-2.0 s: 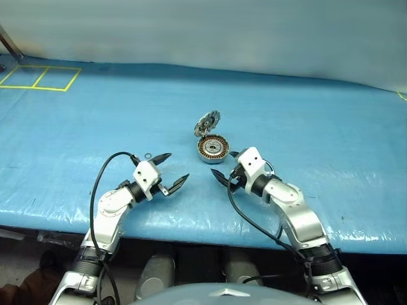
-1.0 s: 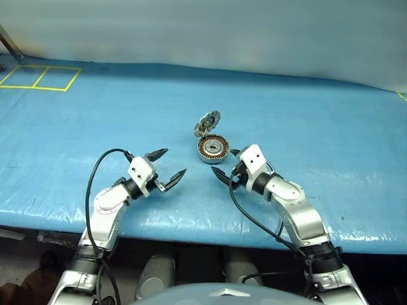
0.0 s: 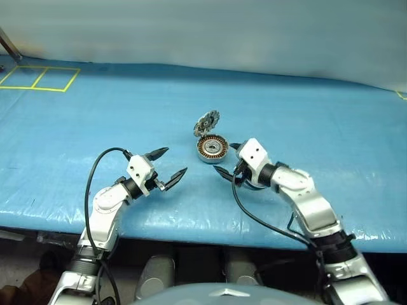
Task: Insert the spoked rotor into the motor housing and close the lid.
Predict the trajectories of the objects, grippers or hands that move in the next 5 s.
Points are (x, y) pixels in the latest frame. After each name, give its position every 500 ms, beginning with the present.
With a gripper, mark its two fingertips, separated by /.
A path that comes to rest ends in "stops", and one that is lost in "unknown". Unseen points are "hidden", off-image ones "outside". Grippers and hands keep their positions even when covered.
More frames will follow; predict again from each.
round motor housing: (213, 149) (213, 149) (213, 149) (212, 149) (206, 155) (196, 165) (191, 168) stops
round metal motor lid: (207, 123) (207, 123) (207, 123) (208, 123) (206, 129) (196, 140) (190, 143) stops
left gripper: (169, 147)/(188, 167) (170, 149)/(189, 167) (168, 154)/(187, 172) (167, 154)/(187, 172) (164, 156)/(184, 174) (158, 159)/(178, 175) (151, 158)/(172, 174) (143, 154)/(165, 168) (132, 152)/(156, 159) (144, 156)/(158, 161) (143, 152)/(158, 155)
right gripper: (212, 165)/(229, 144) (212, 172)/(218, 139) (213, 167)/(217, 138) (210, 163)/(215, 138) (203, 168)/(211, 144) (191, 179)/(202, 154) (191, 178)/(206, 155) (207, 170)/(225, 154) (212, 171)/(231, 158) (210, 170)/(229, 156) (211, 166)/(231, 153)

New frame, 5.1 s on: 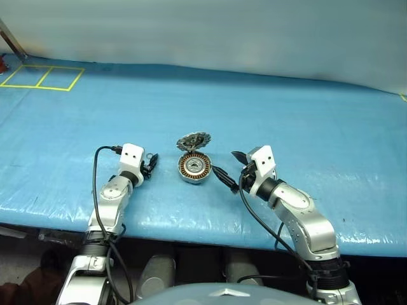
small metal washer: (148, 156) (151, 155) (154, 157) (178, 160) (195, 164) (196, 164) (197, 164) (198, 164) (197, 163) (196, 164) (193, 164)
left gripper: (142, 151)/(158, 154) (149, 153)/(156, 155) (152, 155)/(158, 158) (177, 156)/(180, 162) (195, 160)/(198, 167) (196, 160)/(199, 167) (197, 160)/(200, 167) (198, 160)/(201, 167) (196, 159)/(200, 166) (196, 158)/(200, 168) (194, 153)/(200, 171)
right gripper: (211, 165)/(231, 152) (213, 164)/(234, 152) (213, 171)/(232, 157) (209, 190)/(225, 171) (209, 189)/(226, 171) stops

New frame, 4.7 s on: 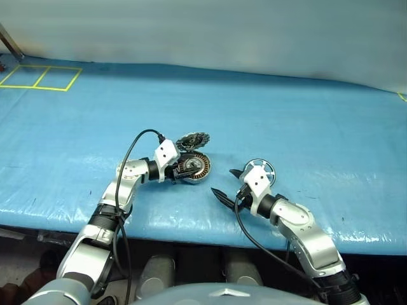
left gripper: (195, 154)/(200, 170) (193, 153)/(200, 172) (194, 158)/(198, 169) (196, 162)/(197, 166) (195, 163)/(196, 166) (193, 160)/(194, 162) (196, 160)/(197, 163) (196, 159)/(197, 162) (189, 162)/(190, 164) (188, 169)/(189, 172) (189, 174)/(190, 176)
right gripper: (211, 187)/(229, 170) (210, 188)/(228, 170) (209, 189)/(227, 171) (208, 190)/(226, 172) (208, 189)/(226, 172) (207, 190)/(225, 172) (207, 191)/(225, 173) (206, 190)/(224, 172) (209, 186)/(228, 168) (228, 180)/(247, 163) (243, 177)/(264, 161)

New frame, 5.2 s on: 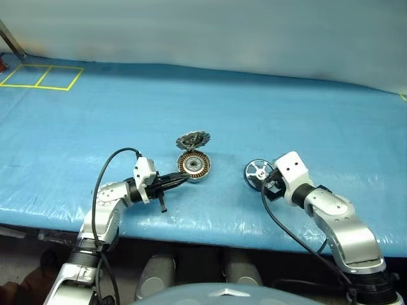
spoked rotor: (259, 174) (259, 174) (259, 174) (256, 173) (223, 169) (207, 164) (196, 161) stops
left gripper: (189, 174)/(189, 177) (188, 173)/(188, 176) (187, 173)/(188, 176) (184, 175)/(185, 177) (177, 171)/(177, 173) (176, 173)/(177, 175) (177, 175)/(177, 177) stops
right gripper: (247, 177)/(268, 161) (246, 176)/(266, 162) (249, 177)/(263, 166) (252, 176)/(261, 169) (220, 172)/(228, 165) (206, 168)/(214, 160) (196, 166)/(203, 157) (194, 166)/(201, 156) (193, 164)/(200, 154) (195, 167)/(202, 157) (197, 169)/(204, 158)

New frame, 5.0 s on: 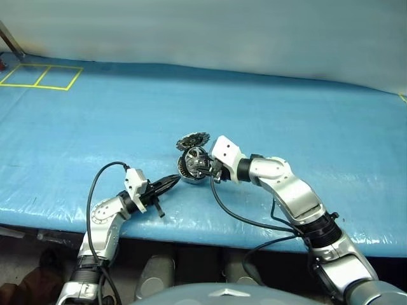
round metal motor lid: (193, 141) (191, 142) (192, 143) (190, 142) (190, 142) (190, 142) (190, 142) (190, 142) (190, 142) (196, 163) (195, 164)
left gripper: (180, 175)/(181, 177) (184, 178)/(185, 180) (183, 182)/(184, 184) (183, 182)/(184, 184) (178, 178)/(179, 181) (170, 171)/(171, 173) (157, 151)/(159, 153) (165, 129)/(167, 131) (196, 121)/(197, 123) (207, 151)/(207, 154) (200, 158)/(200, 161)
right gripper: (197, 169)/(204, 158) (202, 168)/(208, 156) (200, 170)/(207, 158) (194, 179)/(203, 151) (191, 169)/(200, 151) (192, 160)/(195, 157) (195, 154)/(197, 151) (216, 167)/(217, 165) (219, 168)/(221, 166) (223, 166)/(225, 165) (221, 162)/(223, 160)

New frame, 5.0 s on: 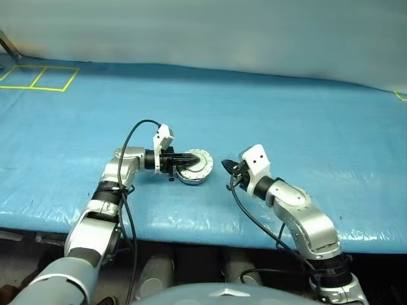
left gripper: (200, 158)/(200, 161) (188, 151)/(189, 154) (177, 172)/(177, 175) (178, 182)/(179, 184) (176, 180)/(177, 183) (175, 180)/(176, 182) (174, 182)/(176, 184) (174, 182)/(175, 184) (173, 182)/(174, 184) (172, 181)/(173, 183) (170, 176)/(172, 178)
right gripper: (221, 162)/(223, 160) (212, 149)/(214, 147) (193, 156)/(195, 154) (183, 167)/(200, 147) (182, 170)/(198, 151) (182, 166)/(196, 152) (182, 166)/(197, 152) (180, 165)/(196, 152) stops

